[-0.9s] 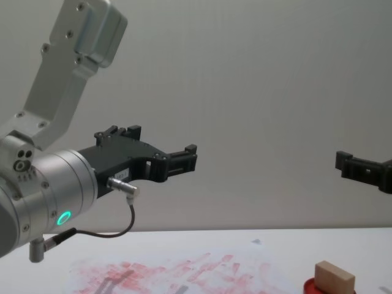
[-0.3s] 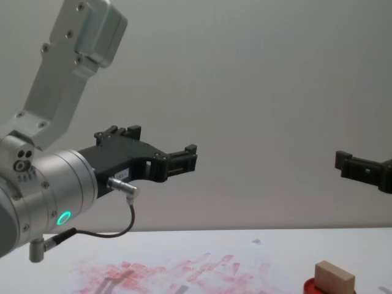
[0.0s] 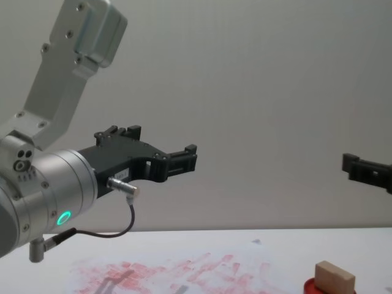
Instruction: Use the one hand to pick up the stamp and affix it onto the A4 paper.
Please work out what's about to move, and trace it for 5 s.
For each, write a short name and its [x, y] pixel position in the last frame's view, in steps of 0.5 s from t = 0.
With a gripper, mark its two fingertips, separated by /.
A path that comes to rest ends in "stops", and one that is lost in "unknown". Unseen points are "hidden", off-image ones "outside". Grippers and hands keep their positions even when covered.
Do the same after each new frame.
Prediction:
wooden block stamp: [334, 280] [334, 280] [334, 280] [334, 280] [334, 280] [334, 280] [335, 280] [332, 270] [308, 239] [264, 220] [242, 249]
right gripper: [347, 162]/[391, 151] [383, 202]/[391, 188] [374, 236]/[391, 222] [343, 261]/[380, 246] [325, 278]/[364, 259] [316, 287]/[350, 269] [320, 286]/[341, 274] [321, 273]/[333, 266] [298, 241]/[310, 235] [254, 221]/[266, 216] [233, 250]/[245, 245]

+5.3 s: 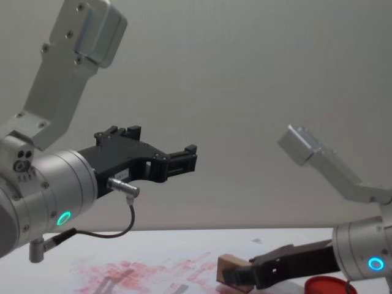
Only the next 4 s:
wooden block stamp: [236, 273] [233, 281] [237, 271] [266, 240] [324, 236] [352, 252] [355, 265] [343, 270] [331, 275]
right gripper: [226, 276]/[239, 269] [224, 284]/[236, 276] [228, 273]/[240, 266] [257, 241]/[269, 235] [314, 236]/[326, 231] [342, 254]/[355, 249] [345, 268]/[358, 261] [327, 271]/[347, 260] [310, 274]/[335, 259]

